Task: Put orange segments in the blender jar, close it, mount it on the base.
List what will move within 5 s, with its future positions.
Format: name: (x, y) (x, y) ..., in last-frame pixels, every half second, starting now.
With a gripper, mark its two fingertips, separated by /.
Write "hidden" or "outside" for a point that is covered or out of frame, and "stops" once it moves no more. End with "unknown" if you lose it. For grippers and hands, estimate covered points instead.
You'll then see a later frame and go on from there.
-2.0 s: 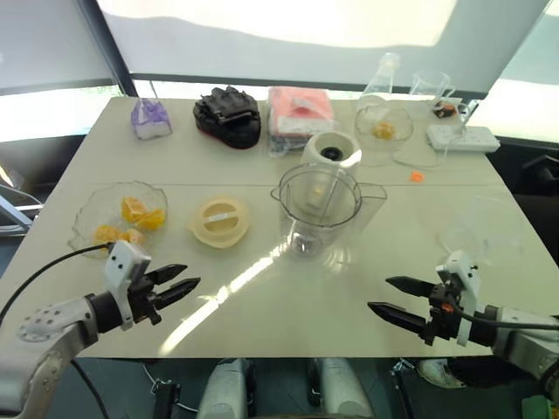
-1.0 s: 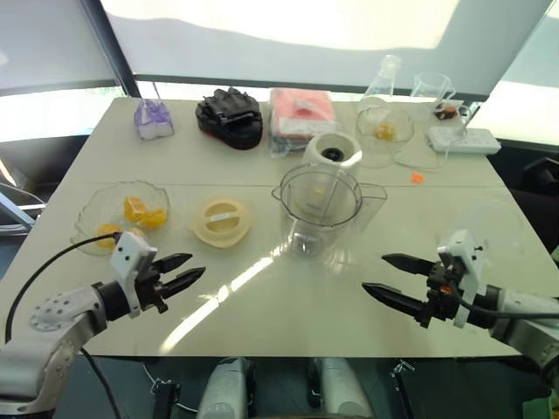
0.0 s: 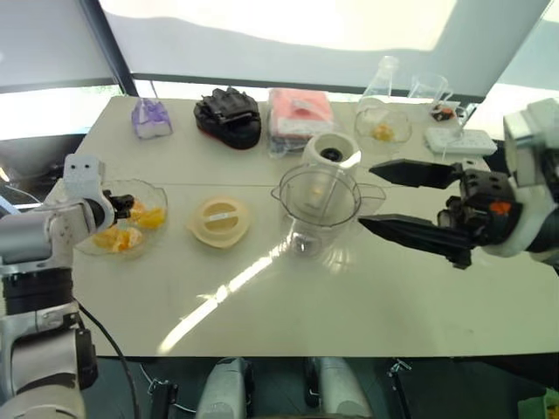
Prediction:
peeled orange segment: (133, 209) (141, 204) (141, 204) (142, 202) (119, 175) (191, 193) (262, 210) (317, 225) (312, 225) stops
left gripper: (134, 199)/(132, 213) (130, 198)/(134, 209) (147, 201)/(155, 210) (148, 202)/(163, 208) (124, 179)/(139, 195) (197, 171)/(209, 191) (269, 163)/(279, 187) (331, 148)/(339, 174) (301, 124)/(311, 152) (288, 185)/(299, 215) (289, 185)/(301, 216)
right gripper: (369, 169)/(357, 219) (355, 166)/(341, 212) (359, 158)/(343, 203) (364, 158)/(347, 202) (369, 161)/(352, 202) (388, 179)/(364, 214) (406, 197)/(376, 226) (419, 211)/(385, 234) (473, 209)/(428, 218) (501, 245)/(464, 243) (518, 249)/(483, 249)

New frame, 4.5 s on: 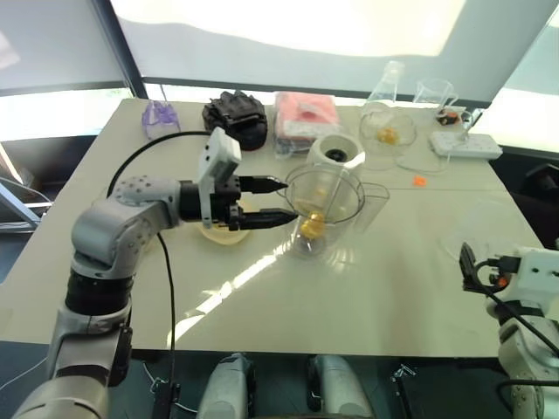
clear plastic measuring jug: (482, 232) (479, 230) (476, 228) (475, 228) (475, 225) (475, 225) (475, 225) (476, 223) (481, 214) (478, 173) (433, 163)
left gripper: (288, 185)/(299, 215) (289, 185)/(301, 216) (291, 186)/(303, 216) (290, 189)/(303, 219) (289, 190)/(303, 219) (289, 190)/(303, 218) (289, 189)/(303, 218) (288, 187)/(303, 217) (283, 182)/(298, 211) (259, 167)/(276, 192) (254, 170)/(269, 195)
right gripper: (501, 245)/(464, 243) (518, 249)/(483, 249) (535, 253)/(502, 255) (529, 246)/(497, 248) (524, 240)/(494, 241) (521, 242)/(495, 244) (516, 241)/(496, 242) (506, 235)/(496, 237) (508, 225)/(501, 227) (512, 183)/(504, 185) (463, 149)/(456, 153)

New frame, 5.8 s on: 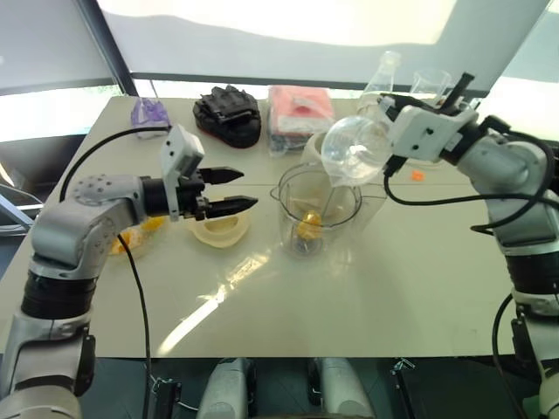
clear plastic measuring jug: (361, 147) (355, 140) (349, 131) (426, 103) (487, 136) (481, 191) (460, 210) (448, 211) (441, 207) (445, 210) (449, 213)
left gripper: (245, 175)/(259, 200) (246, 175)/(260, 200) (247, 175)/(262, 200) (248, 173)/(262, 199) (248, 170)/(262, 196) (245, 175)/(260, 199) (245, 179)/(261, 203) (246, 179)/(262, 202) (246, 179)/(263, 203) (228, 174)/(244, 195) (213, 177)/(226, 198)
right gripper: (384, 94)/(378, 100) (376, 78)/(370, 85) (376, 67)/(371, 73) (447, 101)/(439, 106) (499, 160)/(490, 164) (493, 208)/(484, 210) (474, 224)/(465, 226) (471, 225)/(452, 227) (483, 229)/(448, 230) (484, 247)/(444, 249) (458, 278)/(422, 287)

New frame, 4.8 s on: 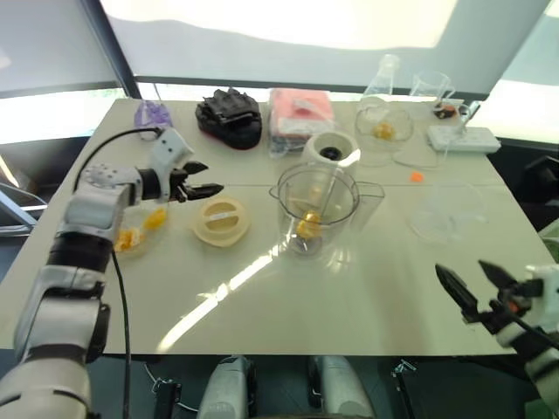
clear plastic measuring jug: (449, 213) (450, 214) (452, 216) (454, 217) (459, 219) (459, 219) (461, 220) stops
beige blender lid: (221, 222) (223, 222) (225, 222) (227, 202) (254, 126) (342, 146) (333, 186) (336, 200) stops
clear blender jar: (319, 209) (321, 210) (323, 210) (326, 211) (330, 212) (330, 212) (329, 212) (331, 213) stops
left gripper: (209, 168)/(224, 187) (219, 186)/(229, 204) (229, 200)/(235, 214) (236, 189)/(240, 201) (265, 112)/(270, 128) (355, 129)/(356, 149) (348, 175)/(343, 192) (351, 189)/(346, 206) stops
right gripper: (479, 260)/(436, 264) (446, 270)/(411, 284) (427, 258)/(394, 278) (412, 250)/(382, 275) (407, 246)/(376, 267) (395, 240)/(363, 256) (394, 236)/(359, 249) (398, 226)/(360, 235) (392, 216)/(363, 223) (383, 213)/(364, 220) (379, 215)/(368, 219)

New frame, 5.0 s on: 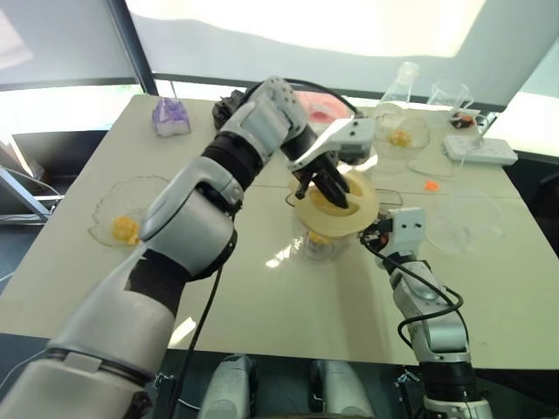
peeled orange segment: (319, 230) (323, 231) (326, 232) (332, 224) (353, 190) (366, 138) (357, 122) (350, 121) (349, 126) (349, 130) (350, 131)
beige blender lid: (335, 203) (338, 201) (339, 201) (347, 189) (377, 140) (405, 60) (389, 43) (379, 44) (369, 55) (366, 60) (370, 62)
clear blender jar: (332, 216) (335, 216) (337, 217) (344, 208) (370, 167) (389, 108) (371, 98) (363, 98) (359, 104) (357, 107) (361, 109)
left gripper: (350, 192)/(348, 209) (352, 187)/(353, 206) (354, 185)/(356, 208) (344, 176)/(347, 198) (284, 160)/(295, 178) (253, 154)/(269, 171) (257, 176)/(273, 194) (250, 177)/(267, 193) stops
right gripper: (379, 215)/(368, 219) (381, 215)/(371, 219) (383, 215)/(373, 219) (391, 208)/(381, 212) (418, 176)/(408, 182) (443, 116)/(434, 122) (416, 95)/(407, 101) (407, 94)/(399, 99) (402, 99)/(394, 104) (403, 101)/(392, 107) (414, 107)/(391, 112)

